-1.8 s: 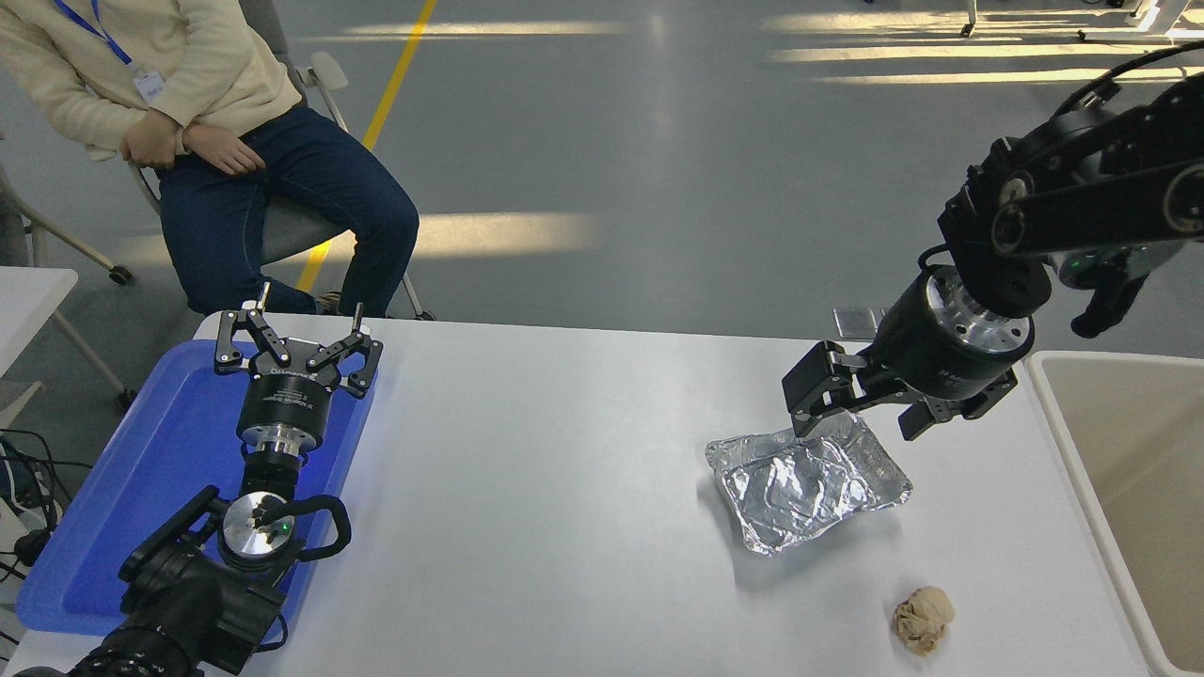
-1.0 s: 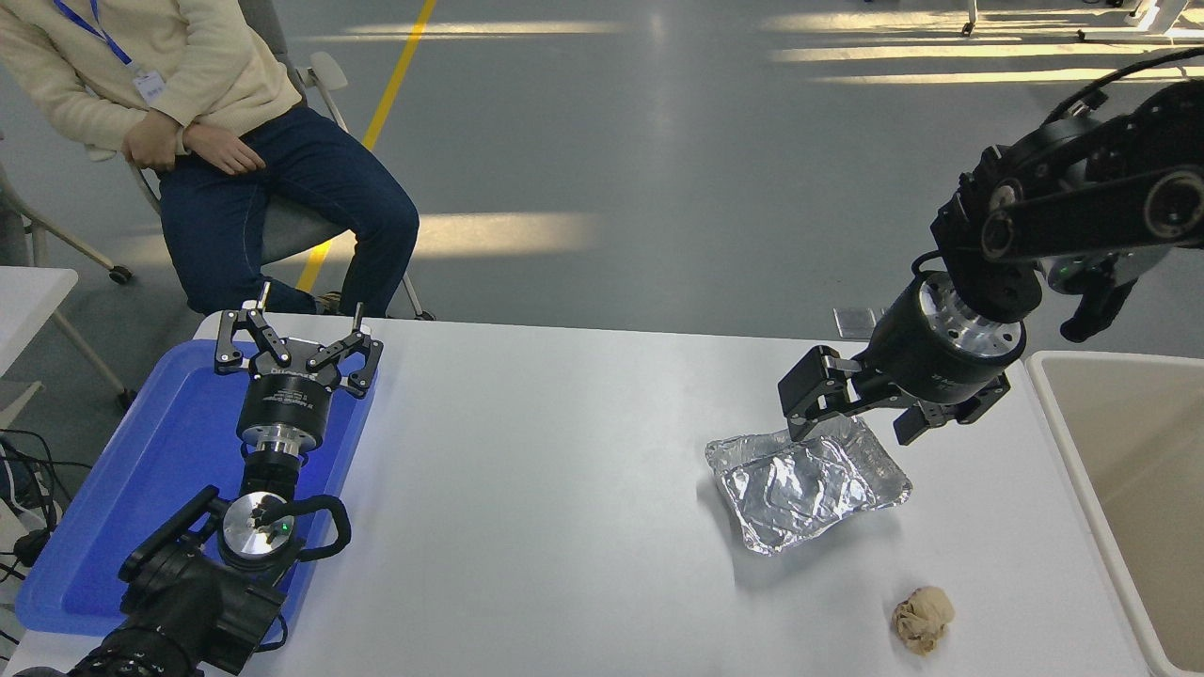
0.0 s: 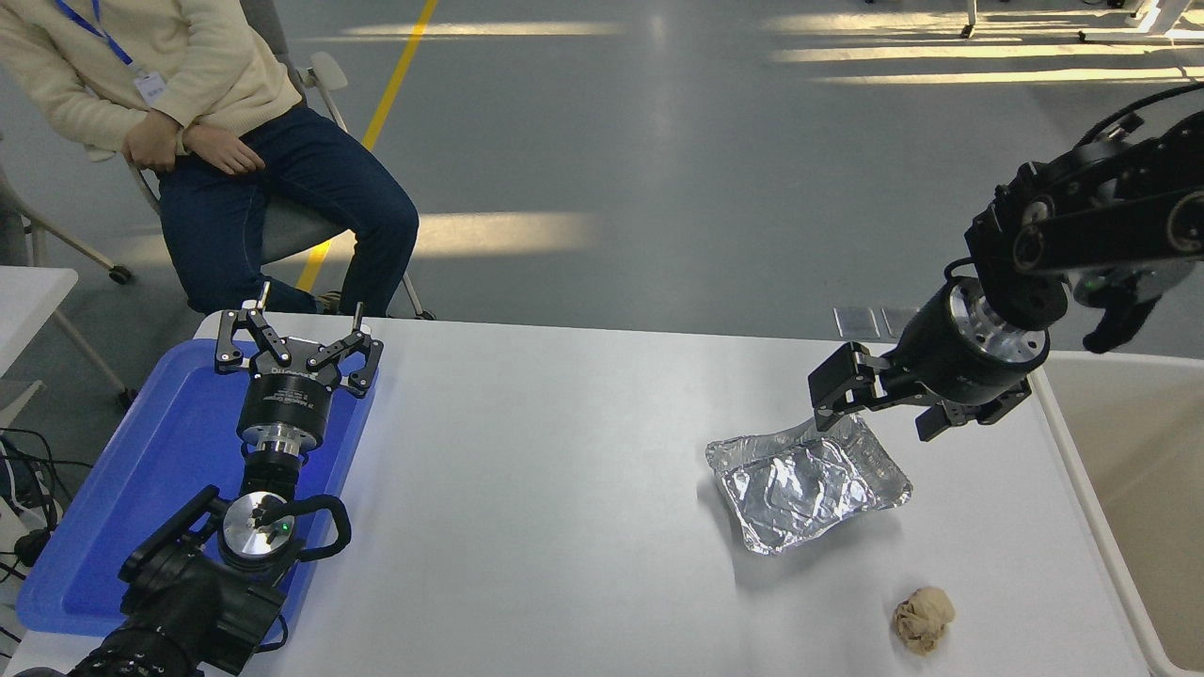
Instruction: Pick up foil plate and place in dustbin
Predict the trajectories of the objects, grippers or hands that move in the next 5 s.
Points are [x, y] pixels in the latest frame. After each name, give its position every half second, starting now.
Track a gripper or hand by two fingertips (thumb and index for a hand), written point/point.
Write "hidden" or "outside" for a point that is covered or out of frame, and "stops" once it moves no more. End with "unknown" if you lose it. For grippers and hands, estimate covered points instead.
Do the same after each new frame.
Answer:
aluminium foil tray: [807, 481] [807, 481] [807, 481] [807, 481] [807, 481] [807, 481] [802, 481] [790, 475] [781, 463] [796, 424] [805, 390]
robot's right gripper: [834, 417]/[927, 425] [853, 394]/[934, 396] [841, 388]/[912, 384] [842, 415]/[910, 403] [847, 435]/[905, 424] [843, 451]/[898, 440] [861, 454]/[864, 453] [859, 452]/[859, 452] [852, 431]/[852, 431] [868, 376]/[868, 376] [886, 327]/[886, 327]

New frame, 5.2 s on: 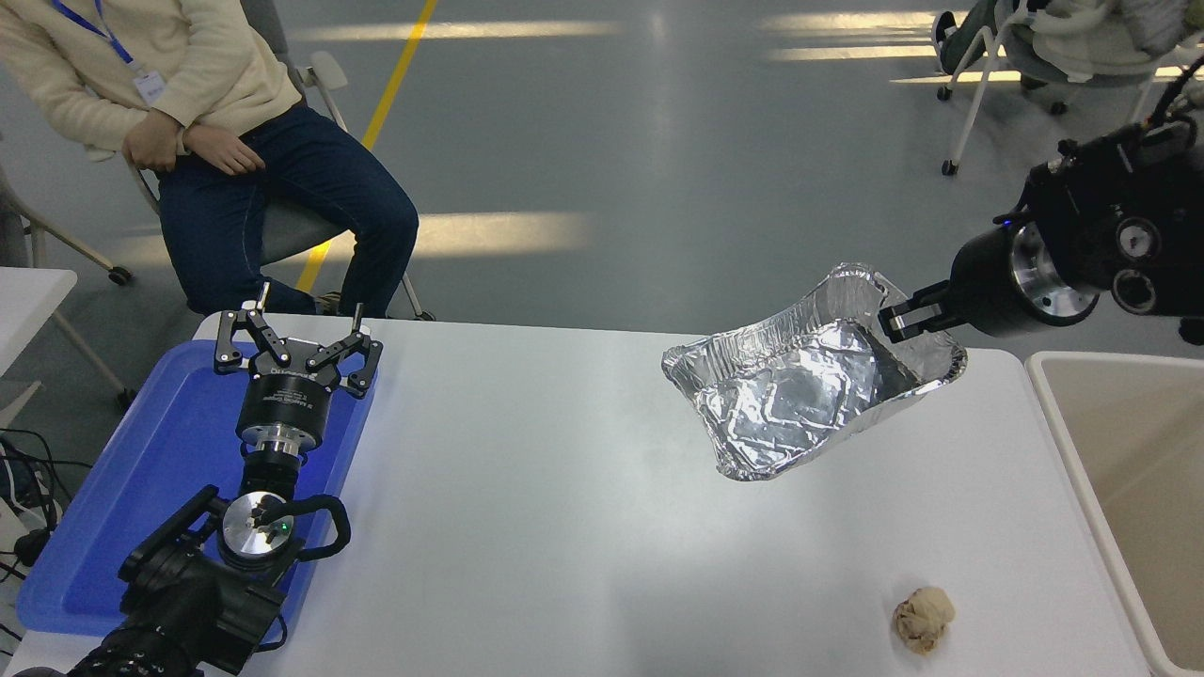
aluminium foil tray: [809, 376] [835, 365] [1008, 334] [1136, 320] [1189, 341] [1196, 376] [1198, 424] [1195, 487] [1144, 530] hidden hidden
left hand: [124, 147]/[135, 165] [124, 147]/[135, 165] [126, 148]/[137, 167] [126, 149]/[137, 167] [124, 147]/[136, 166] [124, 147]/[135, 165] [124, 147]/[135, 165] [64, 76]/[55, 98] outside outside outside
robot's right gripper: [893, 319]/[893, 319] [919, 320]/[919, 320] [1081, 325]/[1081, 325] outside outside outside outside outside outside outside [1140, 291]/[1169, 362]

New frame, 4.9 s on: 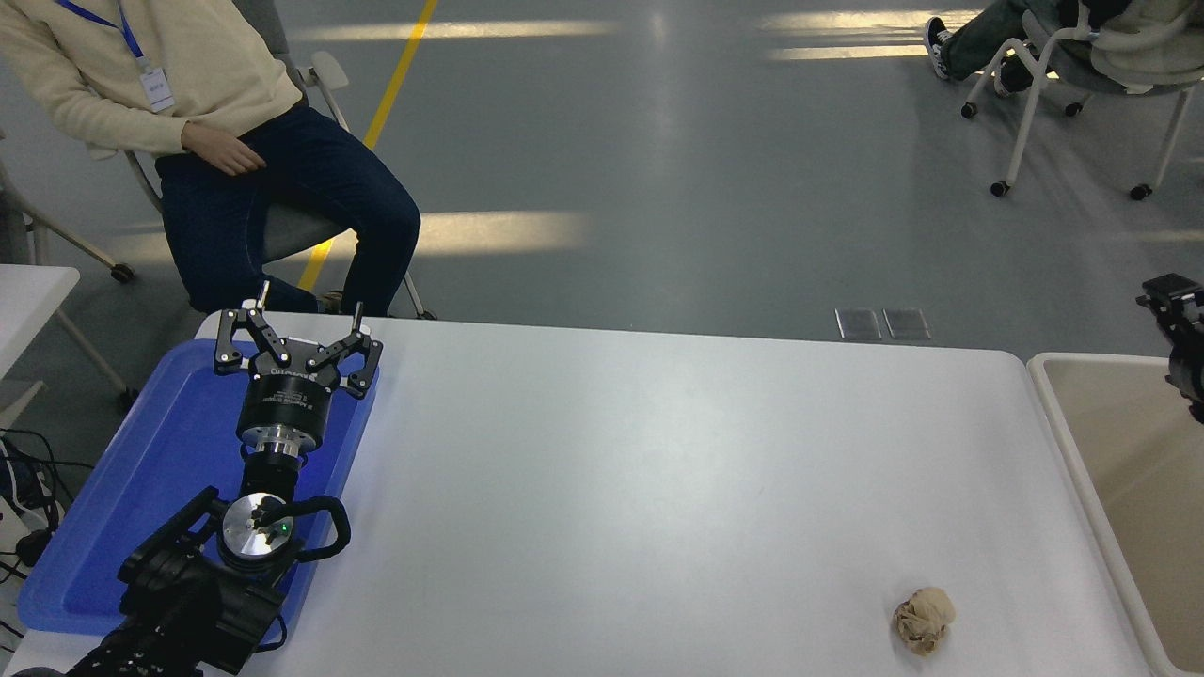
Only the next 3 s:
robot's right gripper: [1155, 301]/[1180, 374] [1064, 264]/[1117, 323] [951, 303]/[1025, 340] [871, 373]/[956, 383] [818, 454]/[906, 449] [821, 461]/[911, 454] [836, 485]/[931, 489]

